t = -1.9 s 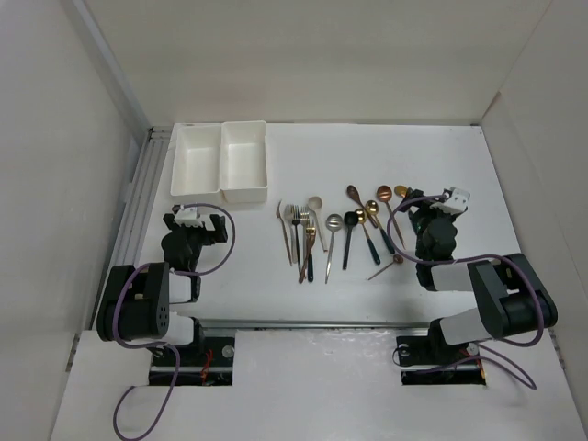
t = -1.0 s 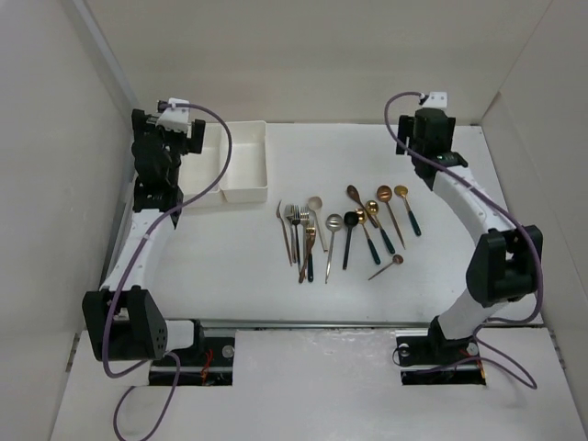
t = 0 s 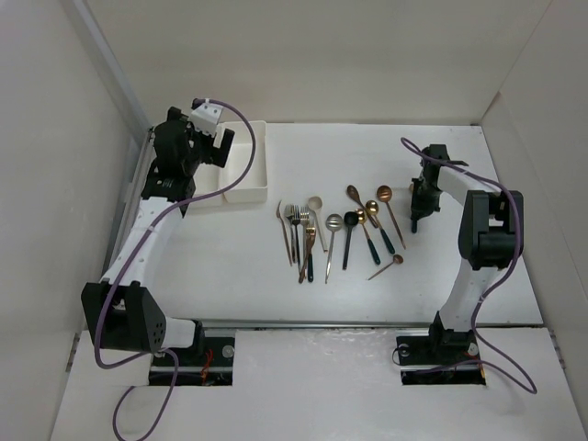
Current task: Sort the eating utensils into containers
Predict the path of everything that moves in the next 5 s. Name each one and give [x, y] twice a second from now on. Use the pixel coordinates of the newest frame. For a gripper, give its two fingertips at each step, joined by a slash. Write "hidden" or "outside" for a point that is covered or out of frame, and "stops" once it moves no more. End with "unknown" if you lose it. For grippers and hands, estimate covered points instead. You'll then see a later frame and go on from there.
gold spoon with green handle: [414, 208] [355, 131] [296, 109] [278, 108] [229, 108] hidden hidden [197, 172] stops
large copper spoon: [390, 212] [390, 212] [390, 212] [390, 212] [390, 212] [390, 212] [390, 212] [390, 212] [394, 193] [349, 143] [307, 126]
robot's left gripper: [189, 126]/[225, 141] [242, 141]/[269, 163] [264, 133]/[288, 152] [278, 142]/[285, 148] [256, 138]/[260, 139] [200, 159]/[204, 158] [192, 168]/[203, 167] [181, 147]/[198, 147] [168, 90]/[195, 91] [270, 130]/[291, 142] [292, 140]/[308, 153]
robot's right gripper: [415, 217]/[415, 217] [377, 151]/[379, 151] [279, 131]/[281, 131] [268, 135]/[270, 134] [267, 128]/[286, 127] [341, 152]/[365, 161] [380, 204]/[402, 211] [385, 213]/[404, 218] [395, 213]/[395, 213] [357, 128]/[357, 128] [300, 129]/[300, 129]

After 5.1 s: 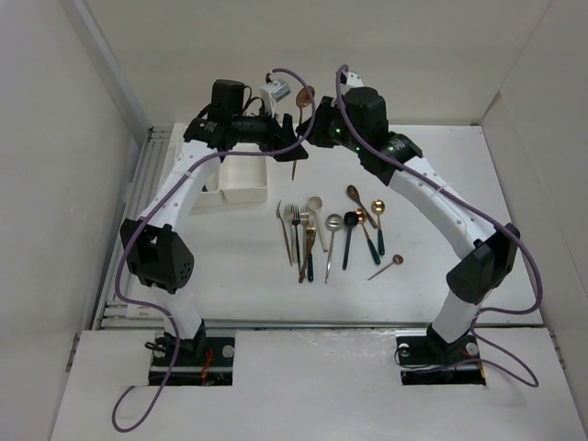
large copper spoon: [300, 127] [268, 120] [213, 151] [196, 167] stops
gold spoon with green handle: [379, 226] [379, 226] [379, 226] [379, 226] [381, 226] [376, 202] [317, 121] [276, 126] [280, 123] [245, 119] [201, 149]
robot's left gripper: [296, 145]/[308, 155] [273, 142]/[275, 143] [203, 164]/[206, 164] [190, 169]/[205, 168] [174, 145]/[199, 143] [175, 109]/[210, 109] [271, 133]/[291, 148] [279, 141]/[294, 155] [284, 152]/[287, 153] [235, 141]/[238, 141] [195, 167]/[199, 168]
robot's right gripper: [298, 128]/[298, 128] [294, 133]/[314, 137] [363, 183]/[384, 192] [372, 223]/[386, 228] [380, 234]/[383, 235] [388, 219]/[390, 219] [292, 123]/[293, 124] [280, 134]/[281, 134] [278, 137]/[280, 137] [289, 149]/[309, 153] [338, 216]/[358, 222]

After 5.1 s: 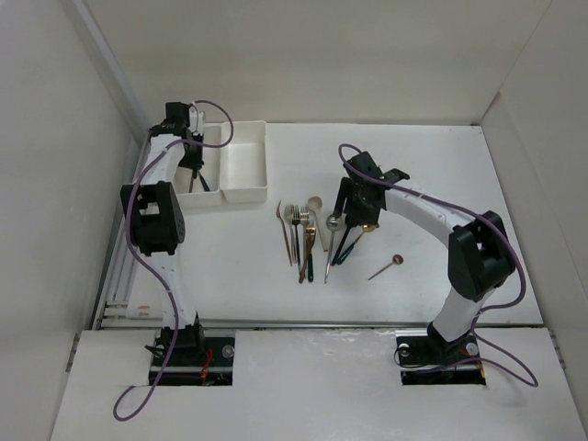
gold spoon with green handle: [197, 152] [201, 163] [203, 163] [204, 163] [204, 163] [204, 163] [204, 163] hidden hidden [204, 163] [204, 163]
gold spoon with green handle: [357, 240] [357, 240] [357, 240] [357, 240] [359, 232] [364, 215] [355, 186] [321, 165] [287, 145] [218, 151] [205, 164]
robot's left gripper: [194, 168]/[199, 168] [184, 164]/[201, 165] [143, 130]/[181, 123] [133, 133]/[172, 126] [139, 135]/[178, 128] [151, 133]/[190, 128] [253, 158]/[277, 173] [281, 166]/[297, 187] [287, 178]/[289, 181] [218, 168]/[222, 169] [199, 178]/[209, 178]
robot's right gripper: [337, 217]/[359, 223] [349, 229]/[365, 237] [351, 241]/[363, 249] [348, 244]/[357, 249] [346, 245]/[354, 249] [353, 250]/[354, 250] [354, 178]/[355, 178] [287, 166]/[288, 166] [281, 160]/[282, 160] [291, 199]/[318, 206] [321, 232]/[345, 239]

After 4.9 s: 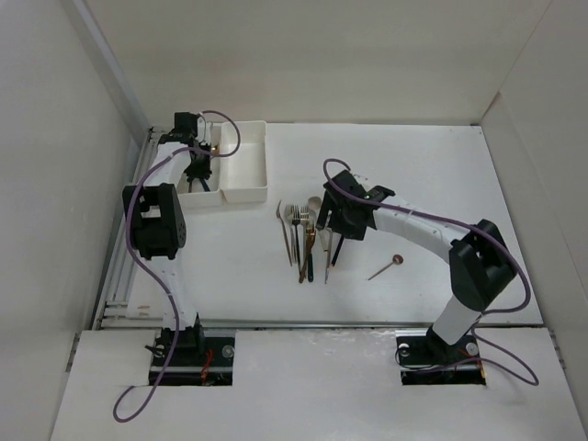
black spoon: [345, 235] [345, 235] [345, 235] [313, 185] [293, 170] [286, 174] [263, 161] [193, 150] [196, 168] stops
dark wooden spoon: hidden hidden [362, 204] [362, 204] [362, 204] [362, 204] [362, 204] [362, 204] [362, 204] [365, 194] [303, 136]
robot's left gripper: [203, 177]/[208, 177] [185, 164]/[209, 165] [147, 111]/[187, 109] [260, 162]/[279, 183] [279, 183]/[292, 202] [288, 191]/[289, 193] [260, 176]/[262, 177] [192, 153]/[196, 153] [183, 164]/[203, 164] [203, 143]/[227, 149] [275, 157]/[289, 172]
robot's right gripper: [321, 228]/[345, 235] [331, 233]/[352, 239] [344, 238]/[344, 238] [314, 188]/[315, 189] [286, 174]/[287, 174] [286, 180]/[288, 181] [278, 170]/[302, 178] [344, 186]/[372, 189] [360, 218]/[378, 217] [369, 208]/[369, 208] [299, 143]/[299, 143]

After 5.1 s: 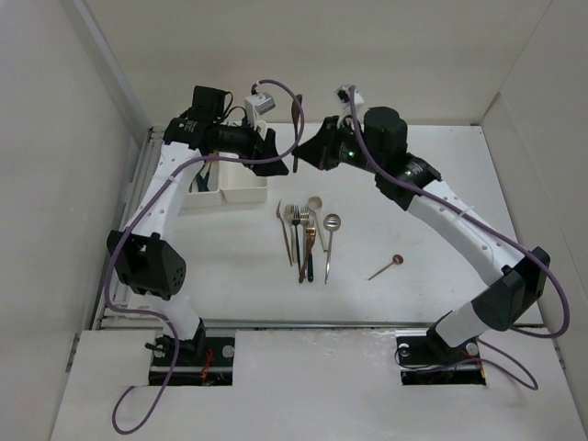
dark wooden spoon: [296, 130] [297, 150] [291, 156] [260, 160] [201, 163] [205, 175] [206, 175] [206, 175] [206, 175] hidden hidden
silver spoon: [331, 243] [331, 243] [331, 243] [331, 243] [331, 243] [331, 243] [331, 243] [337, 244] [339, 197] [320, 174] [282, 167]
robot's left gripper: [275, 156]/[289, 171] [283, 147]/[290, 166] [294, 152]/[297, 157] [266, 137]/[269, 138] [195, 159]/[198, 160] [180, 159]/[204, 161] [156, 120]/[185, 120] [170, 130]/[198, 131] [245, 151]/[265, 165] [296, 172]/[309, 191] [304, 183]/[308, 186]
robot's right gripper: [295, 149]/[295, 149] [295, 169]/[295, 169] [286, 177]/[286, 177] [279, 175]/[302, 170] [301, 215]/[324, 216] [321, 231]/[338, 232] [330, 239]/[341, 240] [337, 240]/[337, 240] [354, 201]/[354, 201] [320, 162]/[320, 162] [309, 166]/[309, 166]

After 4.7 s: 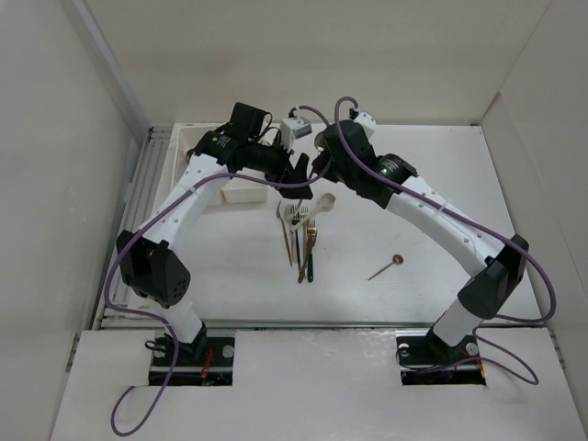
silver spoon: [311, 170] [265, 166] [218, 161] [201, 160] [210, 164] stops
beige spoon: [315, 210] [315, 210] [315, 210] [315, 210] [315, 210] [315, 210] [315, 210] [317, 186] [245, 141] [196, 145] [202, 167]
robot's left gripper: [298, 178]/[313, 196] [302, 182]/[303, 183] [225, 158]/[227, 158] [186, 149]/[206, 151] [250, 138]/[273, 152] [305, 202]/[318, 218] [314, 205]/[321, 214] [320, 204]/[322, 206] [217, 106]/[221, 107] [206, 152]/[209, 152] [192, 153]/[212, 155]
robot's right gripper: [316, 161]/[316, 161] [307, 166]/[307, 166] [296, 169]/[321, 181] [313, 185]/[341, 198] [370, 198]/[390, 213] [391, 216]/[410, 234] [392, 215]/[411, 233] [391, 218]/[409, 236] [382, 253]/[402, 268] [381, 256]/[399, 269] [373, 261]/[383, 266]

